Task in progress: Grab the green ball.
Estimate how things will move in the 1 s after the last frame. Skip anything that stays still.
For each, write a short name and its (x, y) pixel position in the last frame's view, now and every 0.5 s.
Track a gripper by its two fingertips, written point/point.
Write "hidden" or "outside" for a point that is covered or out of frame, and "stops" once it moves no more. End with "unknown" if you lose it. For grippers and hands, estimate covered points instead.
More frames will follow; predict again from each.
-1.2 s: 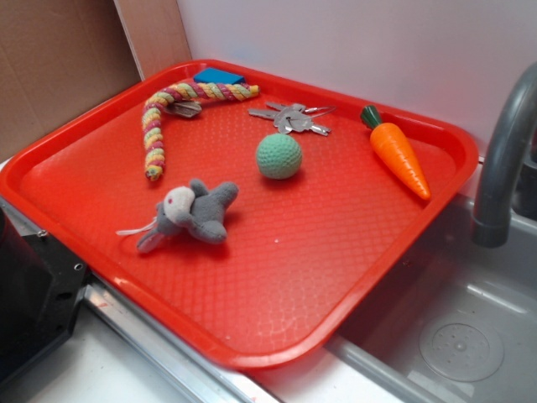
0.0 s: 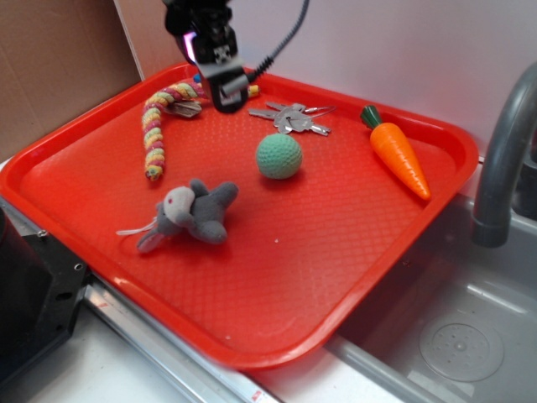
green crocheted ball: (279, 156) (279, 156) (274, 146)
robot's right gripper: (211, 68)/(236, 103) (247, 124)/(269, 158) (269, 153)/(283, 176)

